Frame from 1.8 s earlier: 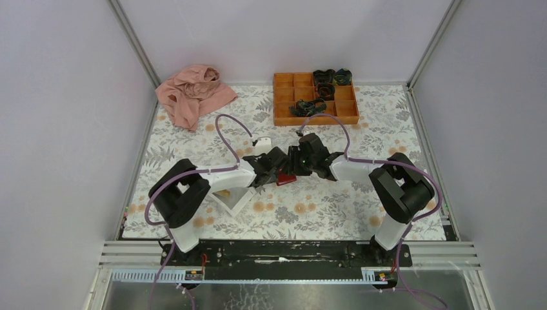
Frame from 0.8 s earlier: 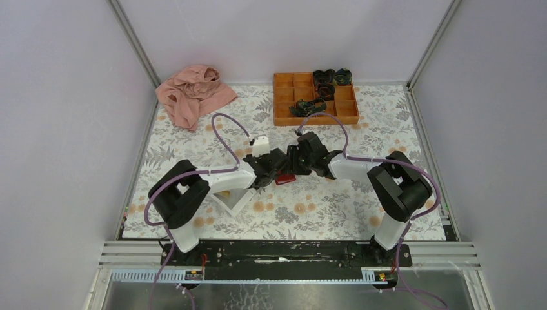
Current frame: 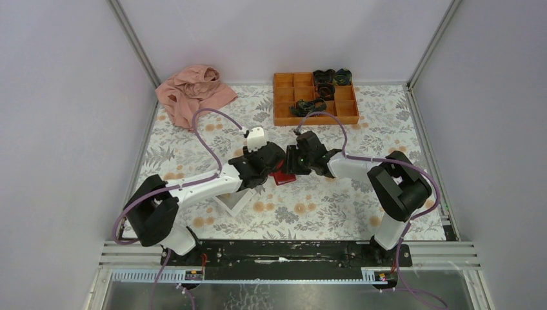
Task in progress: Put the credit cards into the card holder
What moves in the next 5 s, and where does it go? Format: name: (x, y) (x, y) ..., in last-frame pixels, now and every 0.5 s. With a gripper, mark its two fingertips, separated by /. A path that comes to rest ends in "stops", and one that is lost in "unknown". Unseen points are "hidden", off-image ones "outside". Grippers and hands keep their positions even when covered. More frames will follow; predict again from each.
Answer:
red card holder: (283, 172) (286, 172) (288, 171) (288, 170) (287, 170) (288, 171) (289, 172) (289, 174) (290, 175) (293, 175) (296, 176)
white card tray: (232, 194) (226, 190) (221, 185) (218, 180) (220, 181) (221, 183) (222, 185) (225, 188) (227, 190) (231, 193) (232, 194)
robot's left gripper: (259, 163)/(269, 161) (261, 172)/(265, 171) (270, 185)/(271, 185) (285, 193)/(285, 193) (292, 190)/(293, 190) (281, 189)/(281, 189) (268, 184)/(269, 183) (266, 181)/(267, 180) (273, 182)/(274, 182) (275, 173)/(276, 173) (285, 163)/(286, 163)
robot's right gripper: (283, 171)/(291, 171) (286, 165)/(295, 164) (280, 149)/(288, 148) (285, 151)/(289, 151) (287, 158)/(288, 158) (298, 164)/(298, 164) (306, 176)/(307, 176) (307, 170)/(308, 170) (303, 170)/(303, 170) (306, 178)/(306, 178) (303, 190)/(303, 190)

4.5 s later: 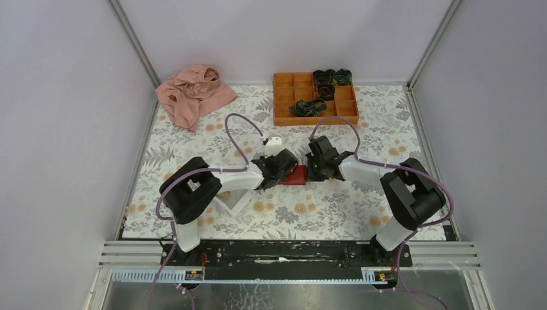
robot's left gripper: (276, 173)/(276, 173) (286, 163)/(286, 163) (282, 153)/(287, 152) (279, 164)/(282, 164) (283, 169)/(286, 169) (283, 170)/(286, 170) stops
robot's right gripper: (306, 179)/(306, 179) (303, 190)/(303, 190) (309, 180)/(316, 180) (308, 169)/(317, 167) (305, 169)/(313, 166) (304, 168)/(311, 166) (305, 168)/(310, 167) (307, 168)/(308, 167) (306, 168)/(307, 167) stops

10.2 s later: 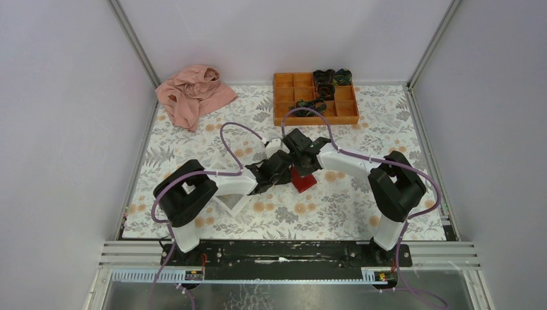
robot's left gripper: (287, 175)/(291, 175) (287, 175)/(291, 175) (287, 175)/(291, 175) (287, 176)/(290, 175) (286, 177)/(289, 176) (285, 175)/(289, 174) (286, 173)/(290, 173) (288, 170)/(293, 170) (291, 167)/(295, 167) (292, 168)/(296, 168) (298, 167)/(299, 167)
robot's right gripper: (305, 172)/(305, 172) (304, 173)/(304, 173) (303, 175)/(303, 175) (302, 177)/(302, 177) (302, 177)/(302, 177) (302, 178)/(302, 178) (297, 178)/(297, 178) (293, 178)/(293, 178) stops

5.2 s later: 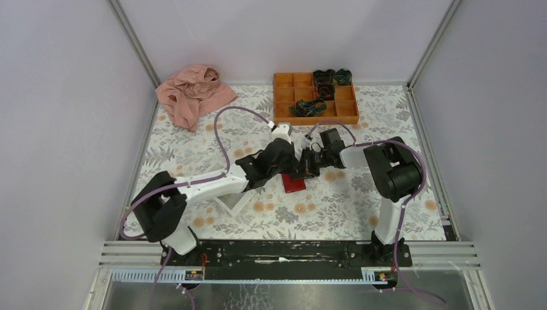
white card tray: (232, 193) (232, 193) (229, 191) (226, 189) (223, 188) (222, 187) stops
robot's left gripper: (297, 161)/(297, 161) (298, 174)/(298, 174) (298, 170)/(298, 170) (291, 166)/(291, 166) (284, 161)/(284, 161) (281, 166)/(281, 166) (279, 171)/(282, 171) (278, 180)/(282, 179) (281, 182)/(285, 181) stops
robot's right gripper: (292, 178)/(292, 178) (292, 179)/(292, 179) (293, 177)/(293, 178) (290, 175)/(294, 177) (291, 172)/(295, 174) (294, 171)/(298, 173) (296, 170)/(302, 169) (299, 174)/(306, 172) (298, 171)/(304, 170) (300, 173)/(304, 172) (303, 174)/(305, 173)

